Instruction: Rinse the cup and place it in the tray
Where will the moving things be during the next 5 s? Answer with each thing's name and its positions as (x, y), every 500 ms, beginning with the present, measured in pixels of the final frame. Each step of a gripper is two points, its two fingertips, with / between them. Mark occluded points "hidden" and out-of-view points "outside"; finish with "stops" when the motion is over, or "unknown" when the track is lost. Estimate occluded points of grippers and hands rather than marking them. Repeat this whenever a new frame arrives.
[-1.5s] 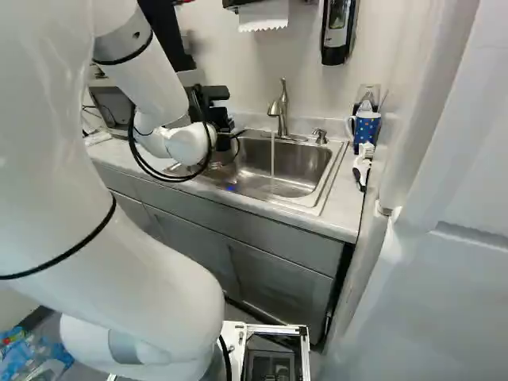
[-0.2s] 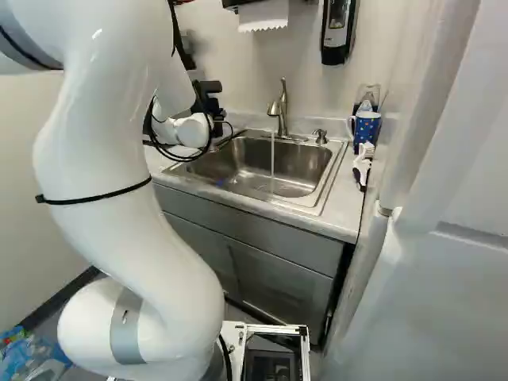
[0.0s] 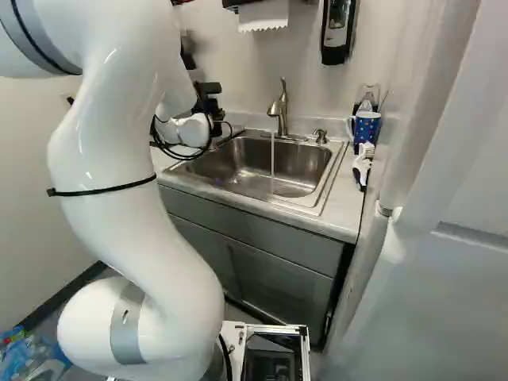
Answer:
black robot gripper: (203, 113)/(222, 115) (203, 115)/(222, 117) (203, 117)/(222, 119) (202, 118)/(222, 120) (194, 115)/(230, 117) (194, 107)/(230, 109) (194, 101)/(231, 102) (198, 98)/(236, 98) (203, 90)/(242, 90) (210, 82)/(248, 83) (219, 75)/(257, 76)

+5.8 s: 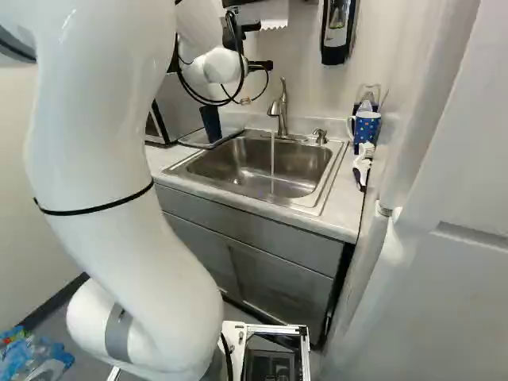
black robot gripper: (235, 65)/(272, 66) (246, 67)/(283, 68) (248, 69)/(285, 70) (250, 71)/(287, 73) (250, 74)/(287, 76) (249, 75)/(286, 76) (248, 75)/(285, 76) (245, 76)/(283, 78) (245, 78)/(283, 79) (244, 79)/(283, 80) (246, 80)/(286, 83)

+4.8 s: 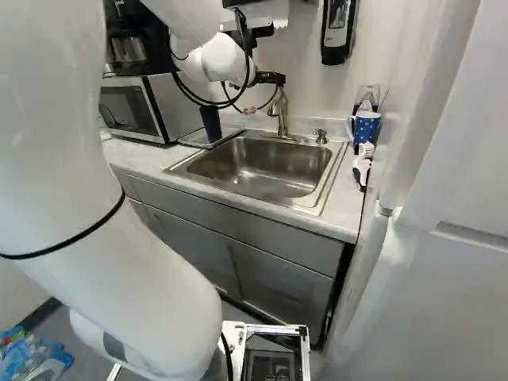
dark blue cup: (211, 124) (211, 124) (211, 124) (211, 124) (211, 124) (211, 124) (211, 124) (212, 124) (215, 123) (221, 121) (227, 118)
metal faucet handle: (283, 93) (283, 93) (283, 93) (283, 93) (283, 93) (283, 93) (283, 93) (284, 93) (286, 92) (290, 90) (294, 89)
black robot gripper: (245, 79)/(284, 81) (248, 83)/(289, 85) (247, 101)/(288, 101) (246, 120)/(286, 120) (244, 137)/(283, 138) (242, 139)/(282, 141) stops

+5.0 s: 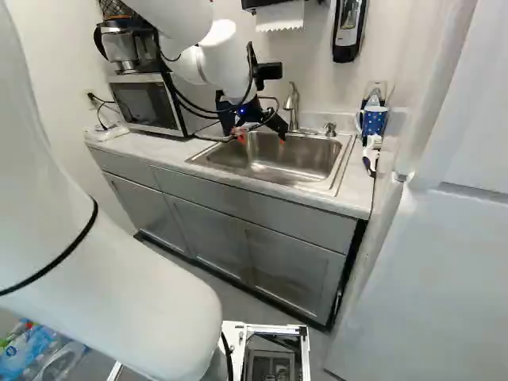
dark blue cup: (227, 118) (235, 116) hidden hidden (213, 113) (209, 112) (204, 112) stops
metal faucet handle: (294, 89) (300, 87) (304, 85) (285, 86) (270, 87) hidden hidden hidden hidden (252, 86) hidden
black robot gripper: (242, 142)/(282, 143) (243, 142)/(282, 143) (243, 142)/(282, 143) (243, 143)/(282, 143) (243, 143)/(282, 143) (243, 143)/(282, 143) (243, 142)/(282, 143) (243, 142)/(282, 143) (242, 144)/(281, 145) (241, 146)/(280, 147) (236, 151)/(276, 152)

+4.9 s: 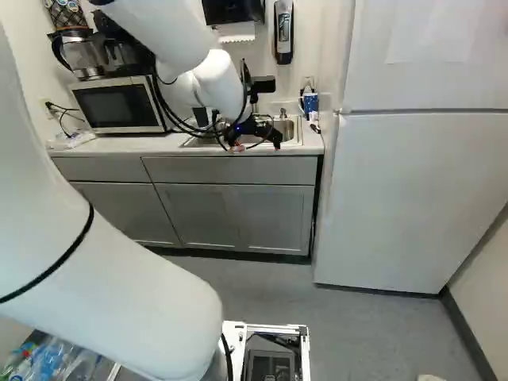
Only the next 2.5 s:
black robot gripper: (237, 150)/(277, 151) (233, 156)/(271, 156) (226, 161)/(267, 160) (221, 169)/(262, 170) (215, 178)/(258, 177) (212, 184)/(255, 182)

